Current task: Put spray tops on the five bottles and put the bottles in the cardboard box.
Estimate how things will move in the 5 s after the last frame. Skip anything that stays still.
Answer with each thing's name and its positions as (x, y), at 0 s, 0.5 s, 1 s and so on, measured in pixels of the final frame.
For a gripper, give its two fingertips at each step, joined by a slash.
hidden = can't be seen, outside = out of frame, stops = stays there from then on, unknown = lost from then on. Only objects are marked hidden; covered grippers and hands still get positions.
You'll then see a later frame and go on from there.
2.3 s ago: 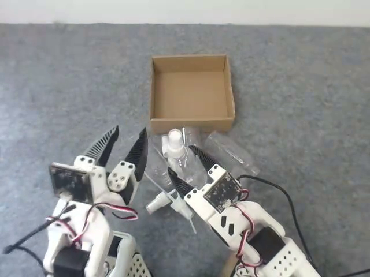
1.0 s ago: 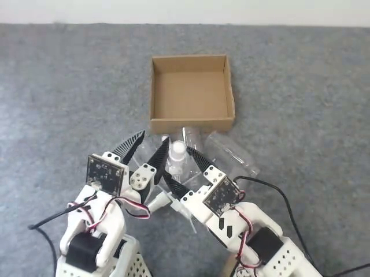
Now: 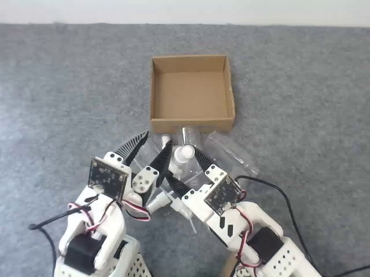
clear bottle with spray top: (183, 164) (181, 164) (186, 162) (187, 140) (182, 113) (172, 83) (169, 66) (165, 58) (162, 56) (162, 55) (165, 56)
left gripper: (149, 130)/(172, 140) (108, 130)/(132, 130) (72, 144)/(95, 137) stops
right gripper: (164, 170)/(186, 145) (163, 167)/(184, 145) (168, 163)/(189, 141) (166, 137)/(196, 119) (162, 112)/(193, 95) (158, 88)/(181, 74) (156, 71)/(177, 61) (152, 61)/(173, 53) (148, 58)/(170, 49) (148, 59)/(170, 50) (152, 64)/(175, 54)

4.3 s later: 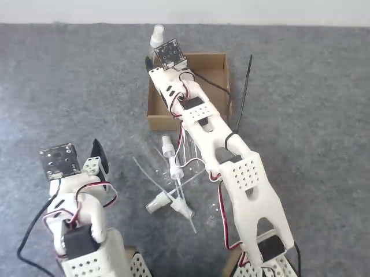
right gripper: (146, 57)/(169, 48) (150, 62)/(173, 52) (154, 67)/(177, 56) (160, 73)/(184, 61) (174, 88)/(197, 76) (192, 123)/(214, 109) (206, 147)/(227, 132) (216, 157)/(236, 140) (216, 159)/(234, 142) (223, 161)/(239, 145) (225, 161)/(240, 147)

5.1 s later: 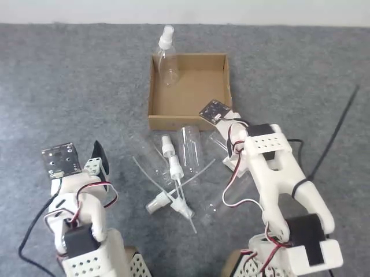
clear plastic bottle: (232, 153) (234, 153) (256, 148) (278, 148) (279, 151) (279, 152) (280, 149) (268, 156) stops
right gripper: (225, 161)/(240, 147) (228, 161)/(242, 147) (249, 154)/(266, 143) (267, 149)/(288, 148) (269, 146)/(288, 154) (272, 144)/(285, 160) (274, 140)/(284, 159) (260, 145)/(273, 168) (260, 144)/(273, 168) (256, 148)/(278, 162) (257, 155)/(276, 156)

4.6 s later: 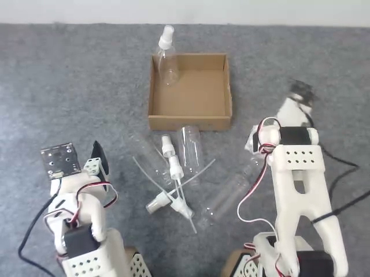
right gripper: (254, 149)/(279, 160) (257, 156)/(275, 155) (260, 164)/(272, 150) (263, 171)/(268, 144) (261, 171)/(270, 146) (259, 171)/(273, 149) (258, 172)/(273, 149) (261, 172)/(272, 147) (264, 172)/(271, 146) (267, 171)/(273, 146) (267, 170)/(274, 147)

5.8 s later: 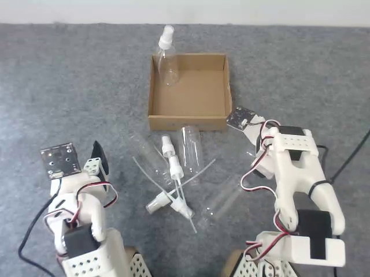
clear plastic bottle: (270, 163) (268, 163) (268, 164) (274, 163) (253, 155) (226, 146) (238, 145) (251, 143) (256, 142) stops
left gripper: (72, 146)/(96, 140) (72, 146)/(96, 140) (72, 146)/(96, 140) (72, 146)/(96, 140) (72, 146)/(96, 140) (72, 146)/(96, 140) (77, 141)/(101, 137) (84, 136)/(113, 136) (103, 135)/(131, 137) (128, 137)/(151, 138) (149, 139)/(167, 139)
right gripper: (261, 171)/(276, 154) (259, 170)/(273, 155) (260, 171)/(273, 156) (265, 171)/(279, 156) (242, 162)/(258, 146) (209, 150)/(231, 133) (221, 146)/(246, 133) (233, 141)/(259, 132) (237, 138)/(264, 132) stops

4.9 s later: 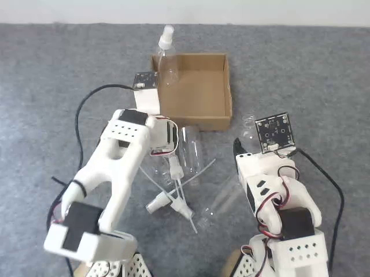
clear plastic bottle: (256, 142) (256, 142) (256, 142) (256, 142) (252, 143) (240, 148) (225, 154) (200, 161) (175, 161) (174, 163) (172, 164)
white spray top with tube: (170, 156) (166, 157) (163, 159) (160, 153) (150, 143) (135, 136) (120, 127) (82, 115) (69, 113) (84, 117) (97, 120)
left gripper: (148, 138)/(168, 138) (151, 143)/(167, 142) (153, 147)/(166, 146) (153, 142)/(164, 141) (142, 133)/(153, 131) (125, 125)/(138, 121) (109, 117)/(123, 110) (66, 107)/(83, 96) (47, 108)/(67, 94) (64, 111)/(86, 99) (78, 113)/(101, 103)
right gripper: (237, 138)/(264, 132) (237, 138)/(264, 132) (237, 138)/(264, 132) (237, 138)/(264, 132) (234, 139)/(260, 132) (222, 145)/(248, 135) (206, 153)/(232, 138) (176, 161)/(201, 142) (153, 164)/(175, 141) (152, 165)/(173, 142) (151, 167)/(171, 143)

